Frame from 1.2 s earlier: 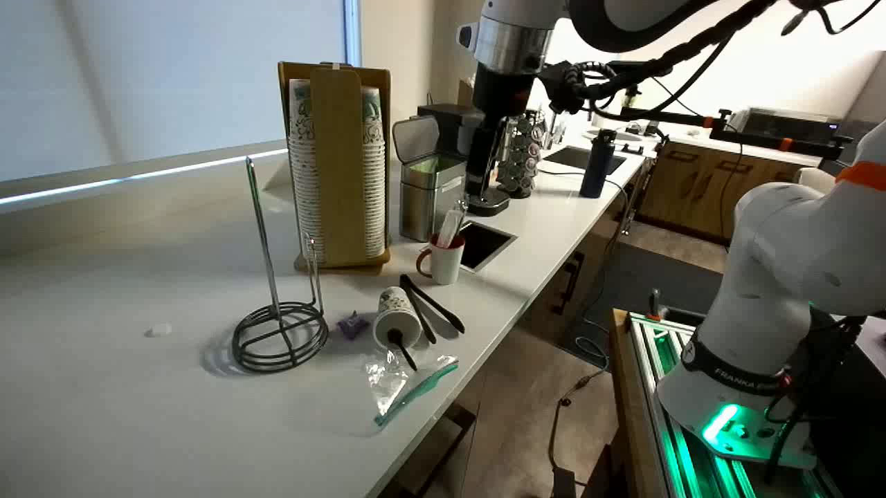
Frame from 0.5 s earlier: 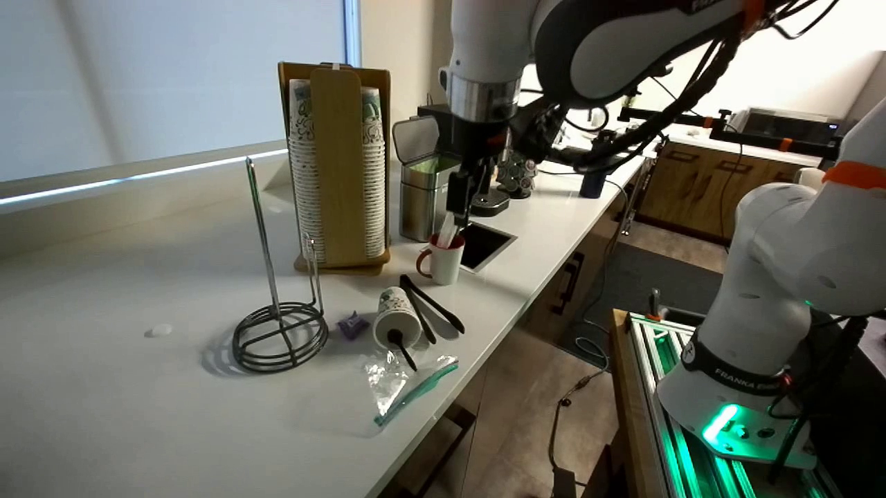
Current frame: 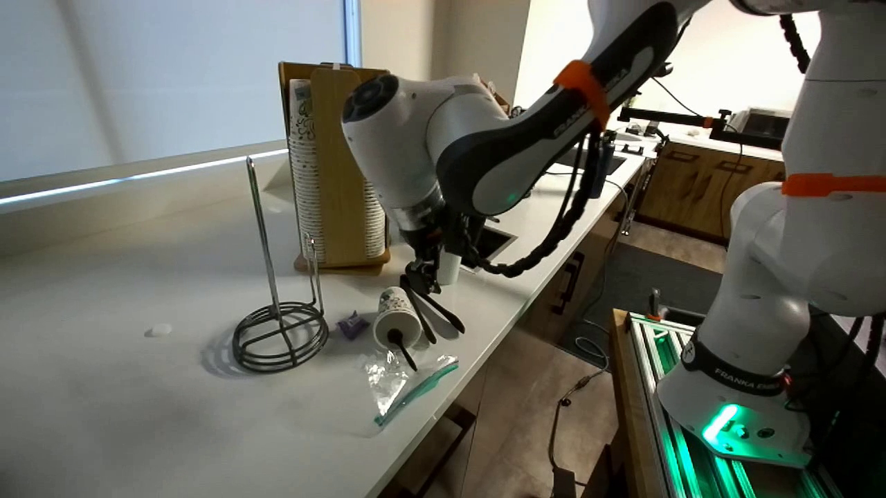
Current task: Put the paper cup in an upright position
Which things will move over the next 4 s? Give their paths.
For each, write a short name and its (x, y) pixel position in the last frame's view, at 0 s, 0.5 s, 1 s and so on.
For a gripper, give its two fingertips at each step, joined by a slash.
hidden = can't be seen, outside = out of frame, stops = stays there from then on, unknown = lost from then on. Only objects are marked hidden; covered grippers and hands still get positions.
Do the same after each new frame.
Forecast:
patterned paper cup: (396, 318) (396, 318) (396, 318) (395, 314) (394, 306) (393, 299) (390, 305) (386, 318) (388, 321)
black plastic spoon: (401, 347) (401, 347) (401, 347) (399, 354) (395, 365) (390, 377) stops
clear zip bag: (404, 383) (404, 383) (404, 383) (401, 387) (395, 393) (390, 399) stops
gripper: (451, 248)/(435, 288) (441, 251)/(428, 290) (415, 278)/(409, 322) (402, 280)/(399, 317) (401, 293)/(400, 304) (400, 283)/(399, 286) (405, 288)/(404, 289) (404, 301)/(401, 304) (411, 297)/(394, 310)

